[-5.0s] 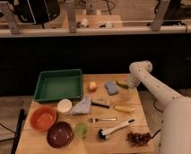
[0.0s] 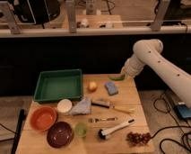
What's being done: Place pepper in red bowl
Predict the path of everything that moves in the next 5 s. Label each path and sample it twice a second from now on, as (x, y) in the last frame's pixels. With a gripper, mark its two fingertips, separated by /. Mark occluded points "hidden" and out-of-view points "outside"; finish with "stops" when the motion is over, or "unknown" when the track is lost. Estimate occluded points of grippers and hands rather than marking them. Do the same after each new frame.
green chili pepper: (117, 78) (111, 80) (105, 82) (99, 84) (93, 85) (87, 87) (81, 89) (75, 90) (69, 92) (63, 94) (57, 95)
robot's right gripper: (123, 81)/(123, 79) (118, 79)/(117, 78) (113, 79)/(112, 78) (107, 78)/(105, 77) (101, 78)/(100, 77) (96, 80)/(94, 78) (90, 82)/(88, 80) (84, 81)/(82, 80) (76, 83)/(75, 82) (69, 87)/(67, 86) (64, 92)/(62, 91)

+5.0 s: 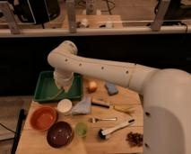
green chili pepper: (57, 95) (55, 98) (53, 100) (51, 103) (49, 105) (47, 108) (45, 110) (43, 113) (41, 115) (39, 118) (37, 120)
robot's right gripper: (64, 92)/(62, 91) (60, 97)/(58, 96) (54, 102)/(52, 101) (50, 106)/(48, 106) (48, 110)/(46, 109) (47, 111)/(45, 110) (46, 113)/(44, 112) (46, 114)/(43, 114) (45, 115)/(43, 115) (47, 116)/(40, 115) (47, 117)/(38, 115)

